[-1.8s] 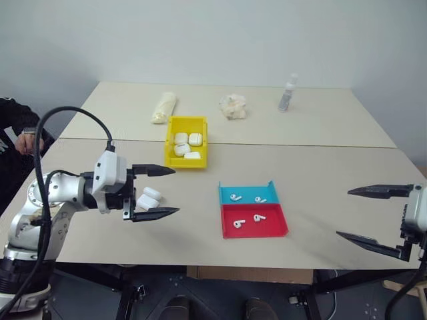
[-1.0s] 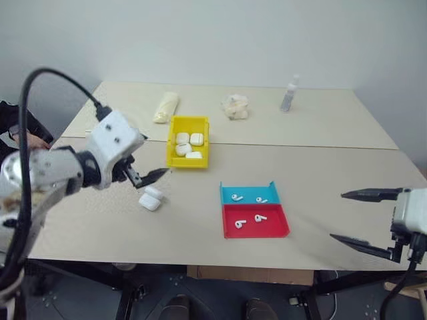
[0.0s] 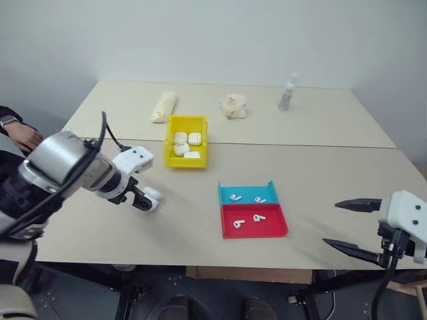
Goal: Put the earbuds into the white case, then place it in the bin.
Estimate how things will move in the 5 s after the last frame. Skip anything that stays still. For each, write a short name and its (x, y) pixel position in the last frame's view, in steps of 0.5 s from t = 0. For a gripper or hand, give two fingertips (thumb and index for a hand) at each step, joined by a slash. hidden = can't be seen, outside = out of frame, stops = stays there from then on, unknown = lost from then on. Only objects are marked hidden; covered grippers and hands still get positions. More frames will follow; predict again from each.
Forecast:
white earbud case: (149, 199) (149, 199) (151, 198) (152, 197) (156, 187) (190, 175) (202, 174) (199, 179) (195, 184) stops
left gripper: (139, 183)/(152, 207) (143, 188)/(155, 210) (145, 192)/(157, 212) (145, 196)/(158, 208) (147, 187)/(160, 199) (183, 170)/(199, 187) (195, 166)/(213, 185) (191, 172)/(210, 190) (188, 177)/(207, 195) stops
right gripper: (334, 205)/(322, 239) (341, 208)/(328, 242) (346, 211)/(331, 244) (345, 210)/(330, 243) (336, 205)/(323, 239) (300, 192)/(300, 228) (274, 191)/(279, 225) (254, 200)/(259, 227) (234, 209)/(240, 229) (233, 214)/(239, 229) (234, 216)/(238, 228)
human hand: (41, 137)/(42, 146) (42, 136)/(43, 146) (46, 137)/(46, 148) (48, 145)/(45, 157) (42, 152)/(37, 165) (41, 153)/(36, 166) (41, 152)/(36, 165) (41, 151)/(36, 162) stops

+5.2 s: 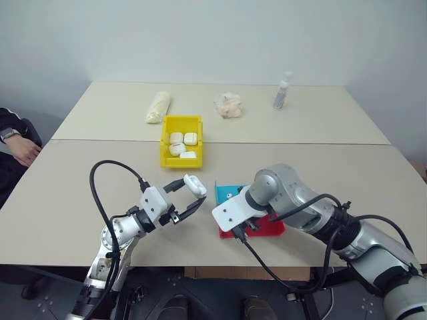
white earbud case: (195, 186) (195, 187) (195, 187) (217, 175) (235, 174) (239, 174) (240, 175) (222, 188) (200, 207) (194, 215) (193, 217)
white earbud: hidden hidden hidden (258, 135) (254, 143) (244, 155) (243, 163) (225, 180) (201, 199) (195, 207) (193, 209)
left gripper: (187, 179)/(206, 197) (187, 181)/(206, 198) (187, 181)/(206, 198) (209, 167)/(229, 192) (227, 164)/(248, 196) (232, 163)/(253, 197) (232, 164)/(254, 198) (215, 178)/(233, 207) (194, 197)/(207, 221) (189, 205)/(202, 227) (187, 207)/(201, 229)
right gripper: (234, 217)/(238, 227) (236, 220)/(238, 225) (236, 217)/(238, 222) (252, 143)/(250, 155) (250, 135)/(247, 150) (240, 146)/(239, 162) (241, 150)/(239, 169) (248, 151)/(246, 175) (240, 164)/(242, 181) (233, 183)/(239, 196) (228, 190)/(233, 201)

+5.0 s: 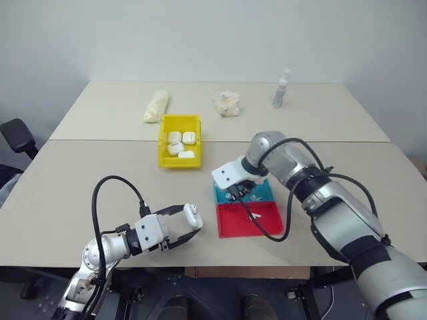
white earbud case: (193, 217) (193, 217) (194, 216) (201, 207) (220, 185) (241, 178) (244, 174) (245, 174) (245, 174) (242, 174) (252, 173)
white earbud: (193, 209) (194, 209) (194, 208) (202, 199) (221, 177) (243, 170) (247, 166) (247, 165) (248, 165) (244, 167) (254, 167)
white earbud: (235, 197) (235, 197) (232, 197) (238, 179) (261, 135) (278, 146) (267, 165) (257, 170) (252, 175) (248, 179) hidden
left gripper: (187, 207)/(201, 229) (188, 207)/(201, 229) (188, 206)/(201, 228) (195, 197)/(210, 220) (212, 176)/(231, 201) (233, 168)/(252, 197) (236, 165)/(257, 195) (237, 165)/(258, 195) (237, 165)/(258, 195) (234, 165)/(254, 193) (246, 165)/(260, 191)
right gripper: (228, 190)/(233, 201) (226, 191)/(232, 201) (227, 193)/(230, 199) (237, 176)/(238, 182) (261, 131)/(258, 141) (279, 140)/(272, 151) (268, 158)/(261, 170) (258, 164)/(252, 174) (254, 169)/(248, 181) (264, 169)/(259, 180) (235, 178)/(234, 181)

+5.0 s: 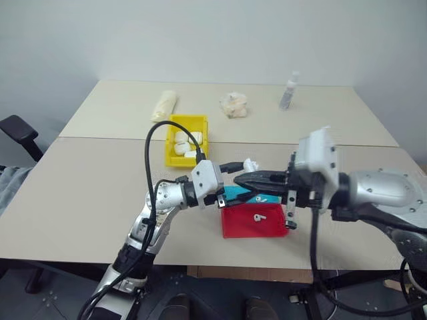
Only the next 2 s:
white earbud case: (252, 173) (251, 173) (233, 133) (198, 122) (194, 135)
left gripper: (246, 165)/(260, 191) (245, 164)/(259, 189) (224, 127)/(241, 145) (191, 119)/(208, 126) (186, 131)/(205, 133)
right gripper: (235, 178)/(234, 181) (243, 176)/(242, 178) (252, 168)/(252, 171) (256, 172)/(255, 175) (256, 177)/(255, 179)

